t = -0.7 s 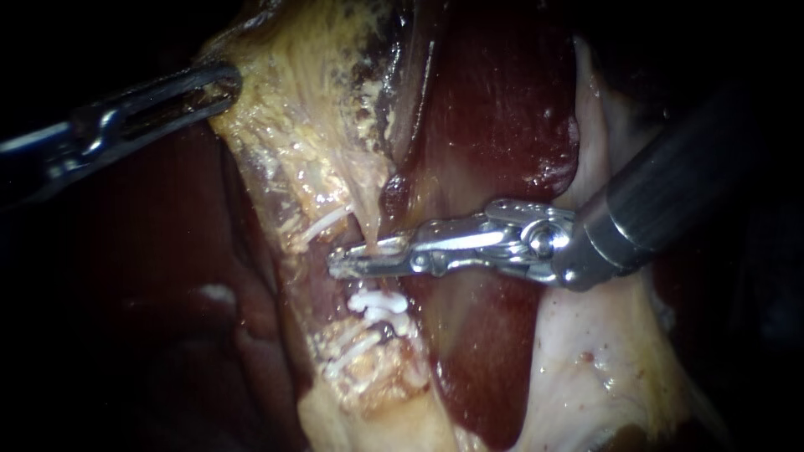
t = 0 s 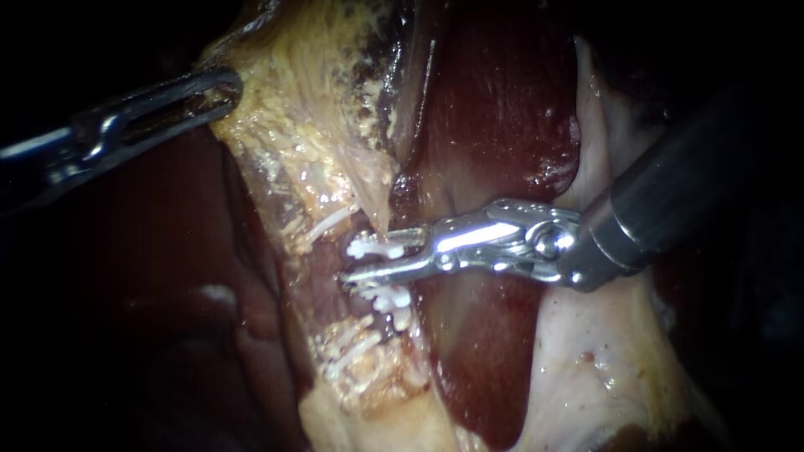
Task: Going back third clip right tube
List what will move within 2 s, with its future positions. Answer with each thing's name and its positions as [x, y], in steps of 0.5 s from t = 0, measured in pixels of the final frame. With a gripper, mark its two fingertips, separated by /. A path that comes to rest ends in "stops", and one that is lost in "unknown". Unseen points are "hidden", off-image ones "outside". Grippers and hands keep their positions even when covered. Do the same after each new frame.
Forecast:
right gripper: [352, 242]/[342, 279] [354, 246]/[343, 291] [374, 238]/[365, 292] [436, 211]/[436, 283] [472, 205]/[477, 286]

